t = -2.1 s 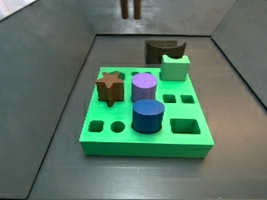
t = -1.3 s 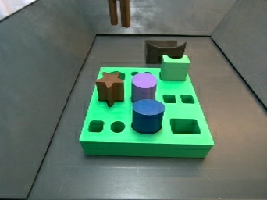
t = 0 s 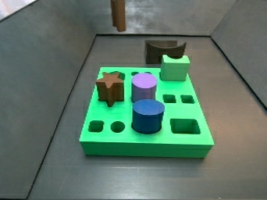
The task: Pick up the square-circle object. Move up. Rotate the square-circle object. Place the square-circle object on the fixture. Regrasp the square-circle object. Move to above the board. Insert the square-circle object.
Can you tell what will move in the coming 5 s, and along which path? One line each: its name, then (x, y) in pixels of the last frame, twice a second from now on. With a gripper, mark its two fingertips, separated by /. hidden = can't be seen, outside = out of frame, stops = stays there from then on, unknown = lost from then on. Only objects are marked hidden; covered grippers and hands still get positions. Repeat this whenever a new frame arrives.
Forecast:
brown two-legged square-circle object: (118, 9) (118, 10) (118, 20) (118, 31) (118, 37) stops
gripper: outside outside outside (111, 15)/(124, 15) (105, 28)/(132, 28) (104, 7)/(133, 6) (102, 2)/(131, 1) (104, 4)/outside (107, 5)/outside (112, 5)/outside (117, 6)/outside

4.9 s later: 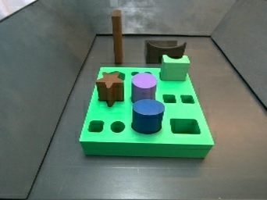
brown two-legged square-circle object: (118, 37) (118, 37) (118, 37) (118, 37) (118, 37) (118, 37) (117, 37) (118, 29) (119, 18) hidden hidden
gripper: (116, 6)/outside (122, 5)/outside (126, 5)/outside (130, 4)/(105, 0) (131, 2)/(103, 1) (131, 5)/(102, 5) (131, 26)/(104, 25) (126, 22)/(114, 23) outside/(113, 0) outside outside

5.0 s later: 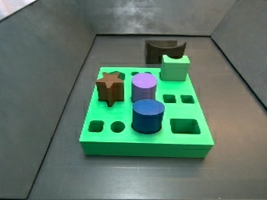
brown two-legged square-circle object: hidden hidden (119, 4) (124, 7) (124, 8) (123, 8) (124, 13) (123, 26) (120, 39) (111, 48) (102, 64)
gripper: outside outside outside outside outside outside outside (131, 7)/(123, 2) (123, 28)/(125, 20) (109, 39)/(116, 30) (101, 61)/(108, 49)

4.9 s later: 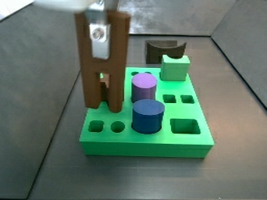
brown two-legged square-circle object: (103, 61) (98, 75) (105, 80) (99, 83) (104, 80) (105, 86) (102, 89) (97, 91) (96, 93) (98, 104) (99, 111)
blue oval peg: (148, 116) (148, 116) (148, 116) (148, 116) (148, 116) (148, 116) (148, 116) (147, 116) (144, 116) stops
gripper: (103, 57)/(111, 47) (98, 74)/(105, 62) (105, 79)/(110, 66) (100, 83)/(105, 69) (105, 80)/(109, 66) (105, 86)/(110, 72) (98, 91)/(104, 76) (96, 91)/(102, 76) (93, 96)/(98, 82) (93, 108)/(99, 93) (104, 113)/(108, 97)

